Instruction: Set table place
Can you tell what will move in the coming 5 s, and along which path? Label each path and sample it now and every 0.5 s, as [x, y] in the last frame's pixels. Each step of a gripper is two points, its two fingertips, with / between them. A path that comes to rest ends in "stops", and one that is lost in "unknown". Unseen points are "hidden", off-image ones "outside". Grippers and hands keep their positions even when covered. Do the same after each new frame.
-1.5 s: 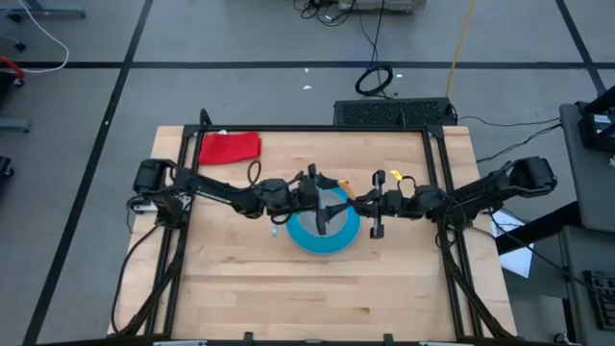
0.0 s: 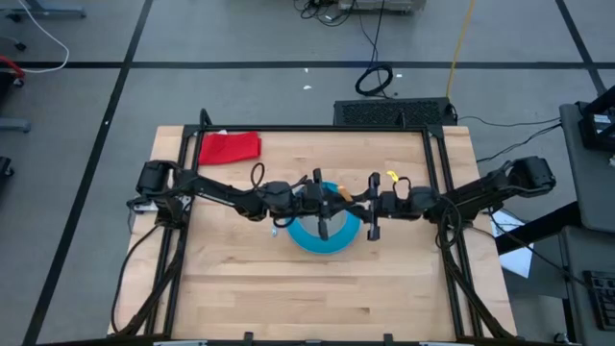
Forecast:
spoon with orange handle: [348, 198] [333, 199] [325, 213] [321, 224] [322, 225] [323, 226] [321, 226] [322, 225] [322, 224] [324, 219] [328, 210]
robot's left gripper: [355, 199]/[355, 202] [337, 194]/[338, 196] [326, 211]/[326, 213] [325, 224]/[325, 227] [325, 225]/[325, 227] [327, 224]/[327, 227] [327, 225]/[327, 228] [325, 224]/[325, 226] [326, 222]/[327, 225] [326, 219]/[327, 223] [318, 202]/[322, 216]
robot's right gripper: [342, 205]/[342, 199] [350, 217]/[350, 195] [348, 218]/[348, 195] [335, 230]/[332, 204] [327, 225]/[326, 208] [326, 214]/[326, 210] [320, 218]/[320, 205] [322, 211]/[322, 210] [322, 217]/[322, 206] [322, 212]/[322, 210] [330, 201]/[330, 200]

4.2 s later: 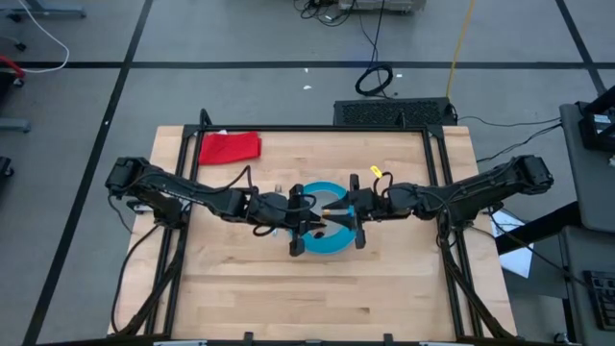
spoon with orange handle: [322, 224] [325, 215] [331, 208] [336, 198] [333, 196] [330, 198] [329, 201] [329, 204] [328, 207] stops
robot's left gripper: [326, 222]/[326, 225] [325, 212]/[327, 221] [314, 202]/[318, 215] [311, 198]/[315, 209] stops
robot's right gripper: [322, 215]/[322, 208] [324, 208]/[324, 207] [336, 196]/[336, 194] [344, 183]/[344, 182] [340, 179]/[341, 178] [337, 178]/[337, 178] [334, 183]/[335, 182] [334, 185]/[336, 184] [335, 188]/[338, 185] [337, 191]/[341, 188] [339, 193]/[344, 189]

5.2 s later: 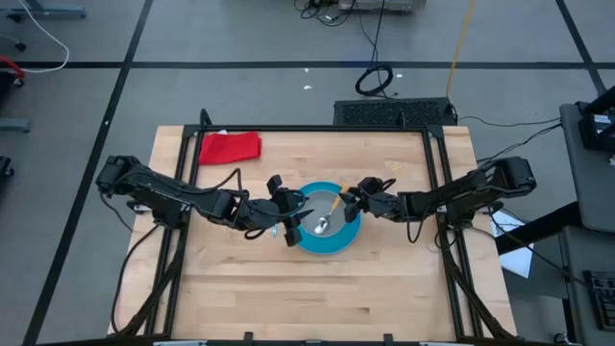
robot's left gripper: [310, 199]/[314, 210] [310, 200]/[314, 210] [310, 198]/[314, 209] [309, 195]/[311, 202] [304, 199]/[304, 199] [289, 202]/[289, 203] [273, 203]/[273, 203] [269, 209]/[269, 209] [264, 210]/[264, 210] stops
robot's right gripper: [339, 193]/[345, 188] [346, 191]/[355, 183] [354, 200]/[360, 188] [365, 201]/[366, 189] [368, 201]/[368, 201] [368, 205]/[368, 205] [370, 210]/[370, 210] [369, 211]/[369, 211] [371, 208]/[371, 208] [373, 206]/[373, 206] [377, 204]/[377, 204]

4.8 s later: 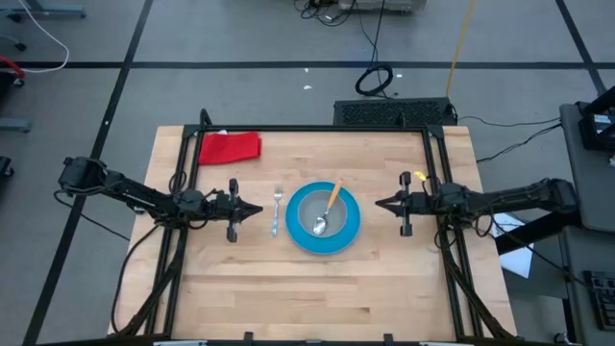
robot's left gripper: [264, 210]/[264, 210] [259, 209]/[259, 209] [250, 206]/[250, 206] [245, 205]/[245, 205] stops

